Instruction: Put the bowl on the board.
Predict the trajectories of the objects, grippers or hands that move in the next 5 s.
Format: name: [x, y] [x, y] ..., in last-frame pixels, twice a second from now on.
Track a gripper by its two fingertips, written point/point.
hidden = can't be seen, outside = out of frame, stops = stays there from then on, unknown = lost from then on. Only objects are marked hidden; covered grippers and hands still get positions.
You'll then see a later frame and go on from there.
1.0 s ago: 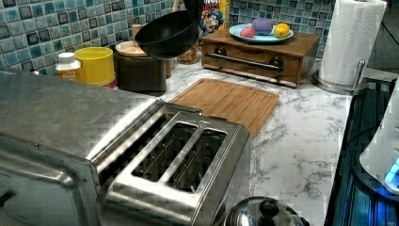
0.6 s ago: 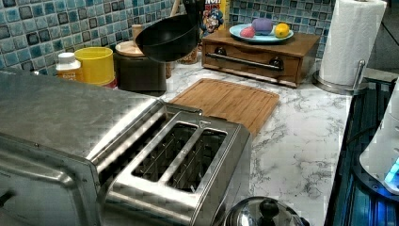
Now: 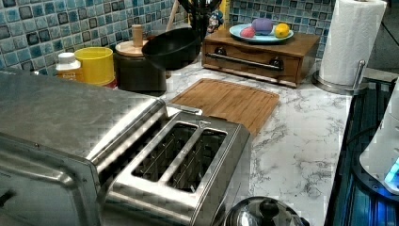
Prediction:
black bowl: [171, 49] [213, 66] [239, 77] [231, 76] [225, 80] [229, 84] stops
robot gripper: [198, 39]/[201, 39] [236, 58]/[240, 59] [260, 68]/[264, 69] [252, 70]/[256, 70] [246, 76]/[250, 77] [240, 77]/[259, 81] [239, 77]/[258, 80] [238, 76]/[257, 80] stops

